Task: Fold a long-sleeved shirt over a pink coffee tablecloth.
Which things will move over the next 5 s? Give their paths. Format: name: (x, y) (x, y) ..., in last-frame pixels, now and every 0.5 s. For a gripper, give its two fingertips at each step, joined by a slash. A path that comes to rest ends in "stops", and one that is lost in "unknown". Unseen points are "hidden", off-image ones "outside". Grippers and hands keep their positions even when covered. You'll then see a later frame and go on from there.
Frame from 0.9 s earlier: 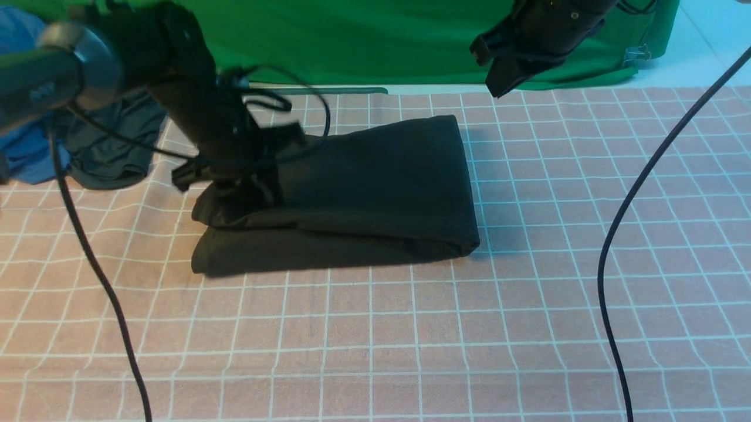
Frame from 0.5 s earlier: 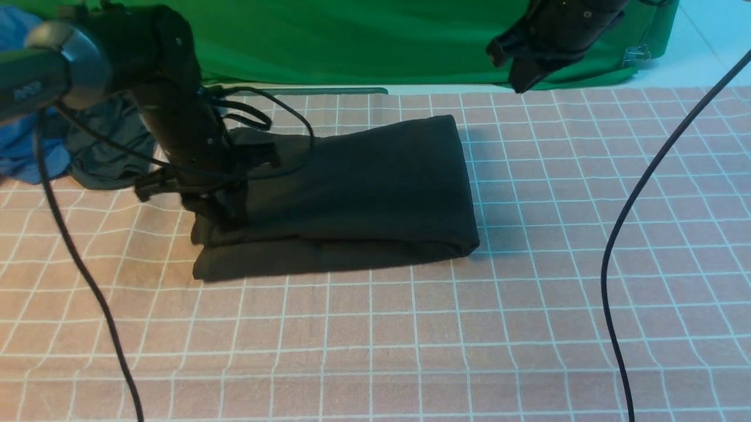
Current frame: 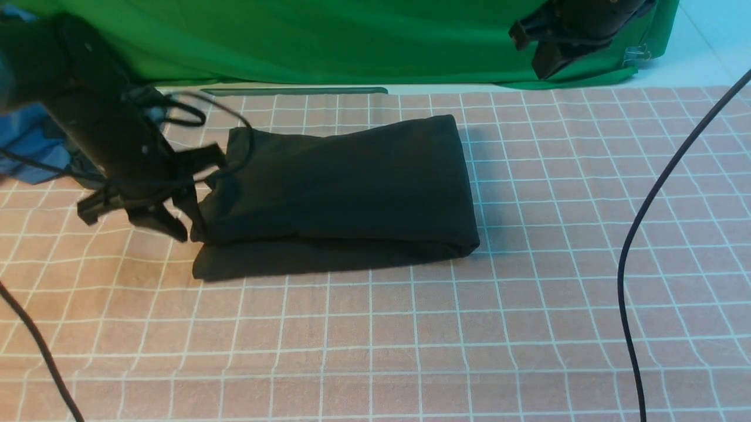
dark folded long-sleeved shirt: (345, 200) (345, 200) (345, 200) (345, 202) (351, 213) (360, 229) (366, 249) (364, 272) (364, 281) stops
robot's left gripper: (186, 235)/(203, 228) (182, 263)/(220, 250) (196, 269)/(240, 255) (227, 265)/(230, 264) (210, 246)/(214, 245) (216, 262)/(220, 261) (214, 318)/(218, 316) (164, 343)/(206, 329) (64, 202)/(65, 201) outside outside
robot's right gripper: (537, 68)/(544, 67) (529, 145)/(560, 135) (484, 190)/(520, 183) (446, 224)/(482, 216) (441, 230)/(480, 223) (466, 230)/(474, 228) (518, 303)/(527, 301) (554, 297)/(580, 284) outside outside outside

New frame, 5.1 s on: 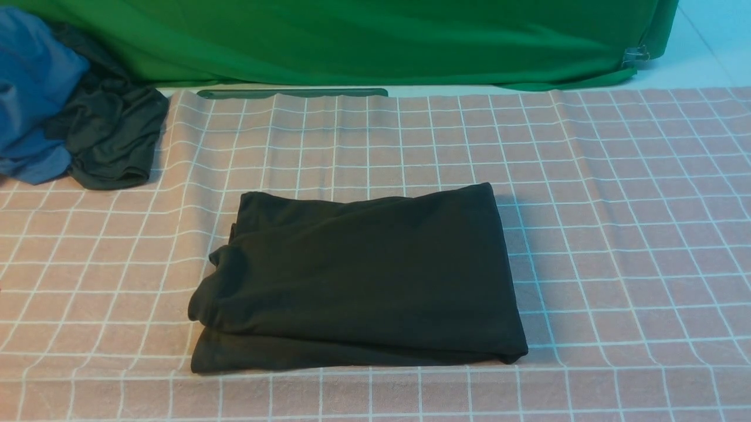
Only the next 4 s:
robot's left gripper: outside outside (69, 367)/(70, 367) stops

